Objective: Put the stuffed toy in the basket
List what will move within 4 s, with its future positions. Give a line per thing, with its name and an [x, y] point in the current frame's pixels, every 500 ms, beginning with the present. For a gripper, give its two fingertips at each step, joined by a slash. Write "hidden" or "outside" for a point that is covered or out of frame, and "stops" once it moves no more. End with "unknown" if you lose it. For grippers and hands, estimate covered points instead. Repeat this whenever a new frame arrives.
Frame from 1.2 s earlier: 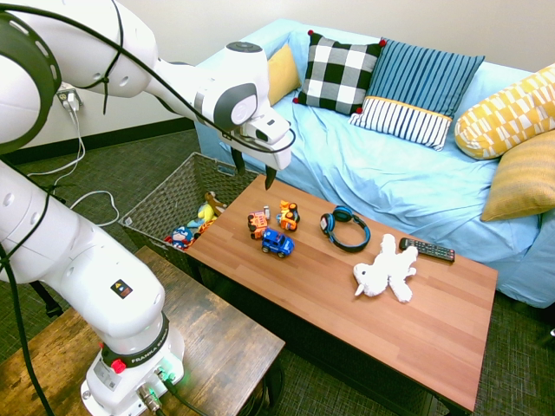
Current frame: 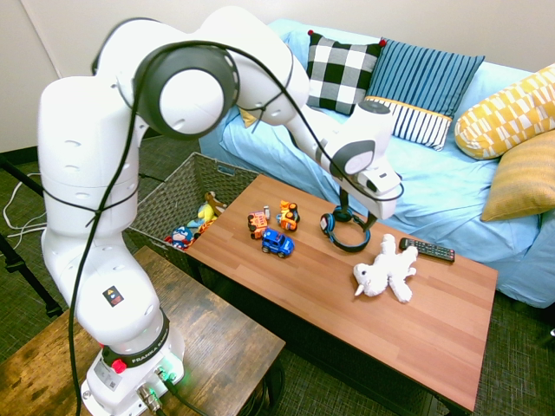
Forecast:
white stuffed animal: [385, 270] [385, 270] [385, 270] [385, 269] [385, 260] [373, 202] [335, 142] [280, 144] [225, 146]
gripper: [365, 227]/[346, 210] [383, 263]/[367, 245] [384, 280]/[370, 261] [383, 283]/[371, 266] [384, 266]/[376, 257] [376, 203]/[372, 201] [324, 135]/[320, 134] [255, 119]/[252, 118] [212, 143]/[210, 142]

